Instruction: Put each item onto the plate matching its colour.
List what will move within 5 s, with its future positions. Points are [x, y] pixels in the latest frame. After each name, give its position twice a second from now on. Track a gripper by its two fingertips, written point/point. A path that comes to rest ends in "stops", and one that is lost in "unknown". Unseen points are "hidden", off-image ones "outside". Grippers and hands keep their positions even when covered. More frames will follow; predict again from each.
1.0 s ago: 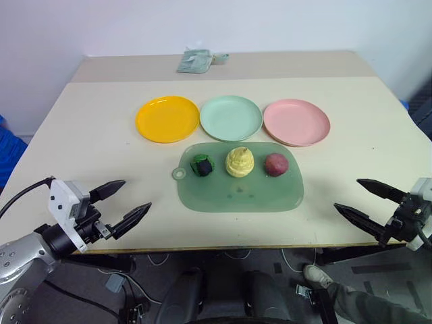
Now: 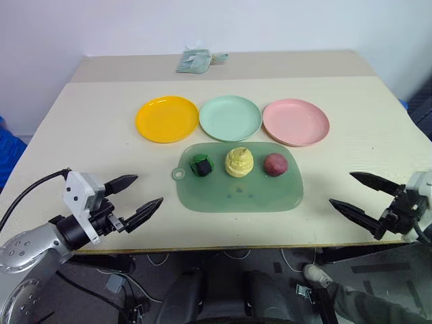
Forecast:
green and black vegetable toy: [201, 165] [201, 165] [201, 165] [208, 153] [219, 132] [231, 111] [224, 125] stops
pale yellow pear-shaped item: [239, 162] [239, 162] [239, 162] [240, 162] [242, 162] [243, 161] [244, 161] [241, 161] [245, 161] [238, 145] [232, 129]
left gripper: [138, 176]/[163, 198] [159, 164]/[180, 186] [179, 156]/[194, 177] [196, 145]/[210, 164] [209, 126]/[224, 142] [223, 106]/[239, 119] [217, 112]/[242, 120] [207, 126]/[224, 144] [222, 144]/[234, 169] [222, 132]/[236, 151] [221, 119]/[239, 134]
right gripper: [350, 173]/[329, 199] [325, 160]/[308, 191] [305, 154]/[293, 189] [299, 144]/[285, 179] [300, 133]/[282, 165] [301, 122]/[278, 151] [303, 117]/[277, 144] [323, 151]/[296, 179] [351, 182]/[320, 211] [340, 172]/[309, 203] [329, 161]/[299, 194]

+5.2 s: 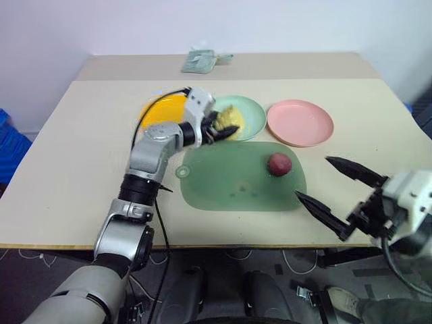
green and black vegetable toy: [221, 126] [224, 126] [224, 126] [223, 126] [220, 126] [218, 126] [216, 126] [213, 126] [211, 126] [214, 126] [215, 126]
pale yellow pear-shaped item: [229, 123] [190, 111] [176, 112] [175, 113] [173, 114] [171, 115] [169, 116] [166, 116] [163, 117] [168, 117] [169, 117]
dark red round fruit: [279, 164] [281, 165] [281, 165] [280, 165] [276, 165] [273, 165] [277, 154] [285, 139] [290, 128] [292, 129] [296, 131]
left gripper: [221, 113]/[240, 127] [180, 106]/[203, 112] [164, 108]/[190, 113] [162, 120]/[188, 131] [165, 147]/[184, 171] [169, 174]/[180, 211] [170, 176]/[182, 214] [170, 173]/[186, 208] [169, 165]/[189, 196] [156, 158]/[180, 183] [152, 161]/[176, 184]
right gripper: [325, 157]/[294, 191] [291, 137]/[266, 169] [279, 128]/[255, 157] [278, 129]/[253, 156] [278, 141]/[255, 163] [277, 152]/[257, 171] [282, 146]/[262, 160] [288, 129]/[268, 141] [295, 111]/[273, 122] [323, 143]/[298, 162] [345, 158]/[317, 177]

